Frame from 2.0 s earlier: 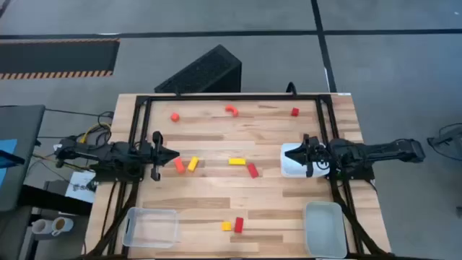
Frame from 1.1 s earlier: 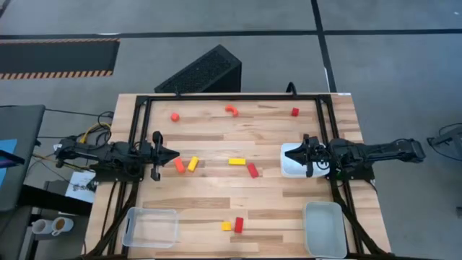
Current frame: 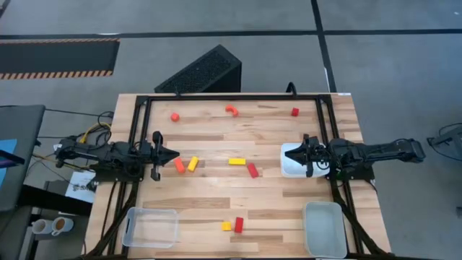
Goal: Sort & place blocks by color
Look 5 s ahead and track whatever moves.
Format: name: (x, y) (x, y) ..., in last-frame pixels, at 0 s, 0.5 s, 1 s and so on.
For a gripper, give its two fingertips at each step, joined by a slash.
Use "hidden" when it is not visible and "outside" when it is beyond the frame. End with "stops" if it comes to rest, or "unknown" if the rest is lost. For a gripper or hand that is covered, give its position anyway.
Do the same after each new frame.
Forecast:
robot's left gripper: (180, 154)/(180, 154) (180, 154)/(180, 154) (180, 154)/(180, 154) (180, 154)/(180, 154) (180, 154)/(180, 154) (180, 154)/(180, 154) (179, 152)/(179, 152) (176, 138)/(176, 140) (175, 131)/(177, 138) (184, 136)/(187, 146) (185, 148)/(189, 161)

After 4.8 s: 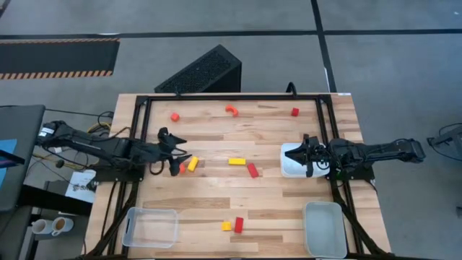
orange rectangular block: (179, 165) (179, 165) (179, 165) (179, 165) (179, 165) hidden hidden hidden (178, 173) (175, 191) (163, 222)
robot's left gripper: (187, 142)/(192, 155) (176, 153)/(181, 166) (181, 157)/(185, 169) (182, 152)/(187, 165) (178, 149)/(185, 160) (175, 156)/(185, 162) (172, 162)/(184, 166) (174, 166)/(183, 169) (176, 169)/(179, 171) (178, 192)/(180, 196) (161, 225)/(162, 230)

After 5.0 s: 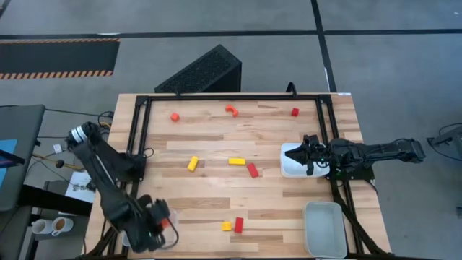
robot's left gripper: (161, 225)/(162, 230) (157, 225)/(159, 230) (156, 221)/(158, 226) (153, 221)/(156, 229) (171, 199)/(174, 209) (180, 180)/(182, 189) (187, 173)/(187, 180) (190, 165)/(192, 178) (191, 162)/(194, 174) (192, 165)/(194, 177) (192, 166)/(194, 178)
robot's right gripper: (285, 154)/(285, 153) (285, 154)/(285, 153) (285, 154)/(285, 153) (285, 154)/(285, 153) (285, 154)/(285, 153) (285, 154)/(285, 152) (288, 142)/(288, 140) (279, 140)/(280, 133) (262, 149)/(265, 139) (250, 163)/(254, 154) (250, 165)/(256, 157)

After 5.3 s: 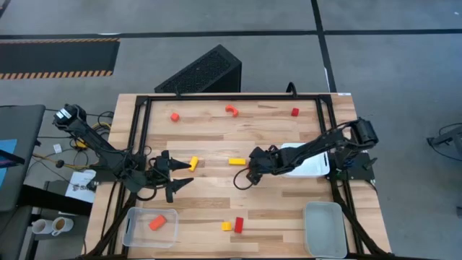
red rectangular block: hidden hidden hidden hidden hidden (262, 166) (290, 163) (296, 160) (295, 162) hidden hidden
robot's right gripper: (251, 168)/(259, 160) (248, 169)/(257, 160) (247, 176)/(255, 166) (249, 177)/(256, 169) (252, 176)/(254, 172) (261, 168)/(264, 163) (289, 162)/(294, 158) (296, 160)/(301, 157) (292, 163)/(300, 158) (288, 163)/(296, 157) (265, 158)/(271, 149)

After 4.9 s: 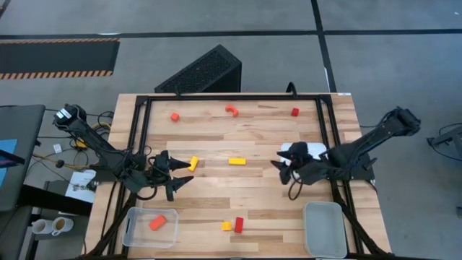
yellow rectangular block: (237, 161) (237, 161) (237, 161) (237, 161) (237, 161) (237, 161) (251, 174) (265, 187) (276, 198) hidden hidden
robot's left gripper: (191, 165)/(194, 176) (191, 165)/(194, 175) (198, 167)/(202, 175) (199, 166)/(203, 172) (201, 168)/(200, 177) (197, 178)/(195, 187) (195, 180)/(195, 189) (198, 179)/(199, 187) stops
robot's right gripper: (270, 160)/(276, 152) (248, 160)/(254, 150) (246, 160)/(252, 150) (246, 161)/(252, 151) (240, 159)/(245, 148) (237, 165)/(239, 154) (239, 170)/(241, 163) (245, 182)/(245, 178) (289, 209)/(290, 204) (322, 224)/(324, 220) (319, 230)/(321, 226)

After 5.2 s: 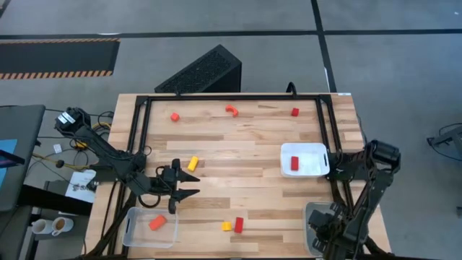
robot's left gripper: (200, 181)/(200, 190) (200, 182)/(200, 191) (200, 181)/(200, 191) (200, 179)/(200, 189) (199, 177)/(200, 186) (198, 141)/(202, 148) (182, 118)/(188, 123) (172, 114)/(183, 120) (174, 118)/(184, 124) (171, 110)/(181, 118) (170, 112)/(180, 118)
robot's right gripper: (321, 226)/(323, 221) (322, 228)/(328, 217) (269, 210)/(270, 197) (245, 151)/(249, 142) (249, 152)/(252, 146) (252, 174)/(254, 168) (244, 169)/(247, 163) (240, 166)/(243, 160) stops

